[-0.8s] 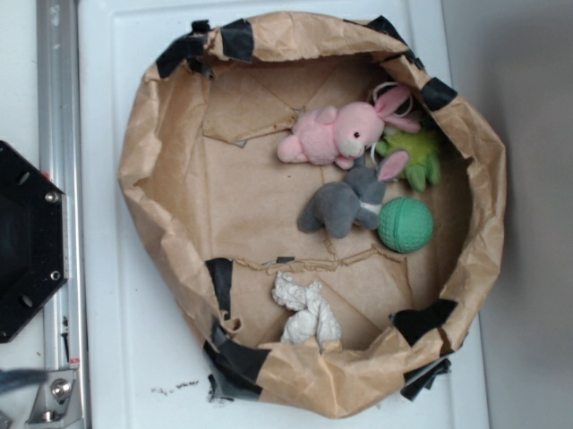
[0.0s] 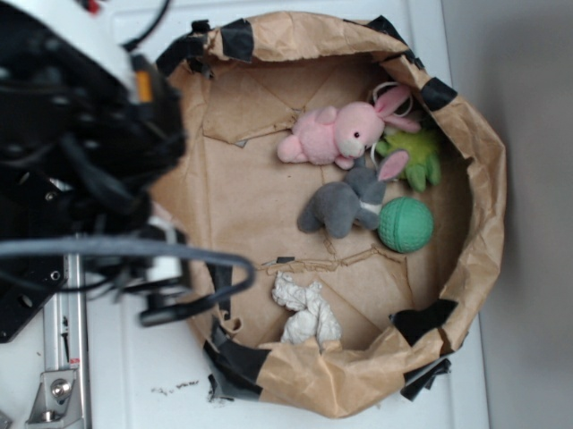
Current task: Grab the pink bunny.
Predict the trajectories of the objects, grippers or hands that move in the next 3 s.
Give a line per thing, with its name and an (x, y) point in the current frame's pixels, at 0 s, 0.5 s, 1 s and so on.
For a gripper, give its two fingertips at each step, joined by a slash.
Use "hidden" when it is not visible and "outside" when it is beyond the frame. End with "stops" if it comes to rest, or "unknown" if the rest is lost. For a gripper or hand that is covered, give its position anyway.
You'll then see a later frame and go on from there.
pink plush bunny: (342, 131) (342, 131) (342, 131) (344, 131) (371, 126) (384, 112) (346, 88)
gray plush bunny: (349, 198) (349, 198) (349, 198) (353, 198) (377, 194) (400, 191) hidden
green rubber ball: (405, 224) (405, 224) (405, 224) (407, 224) (422, 219) (415, 207) (347, 190)
green plush toy: (411, 154) (411, 154) (411, 154) (411, 154) (421, 150) (426, 145) (410, 140)
robot's right gripper: (163, 155)/(168, 265) (270, 141)/(281, 230) (302, 114)/(298, 194) (303, 116)/(301, 192) (373, 132)/(372, 188) (346, 127)/(345, 183) (312, 113)/(316, 188)

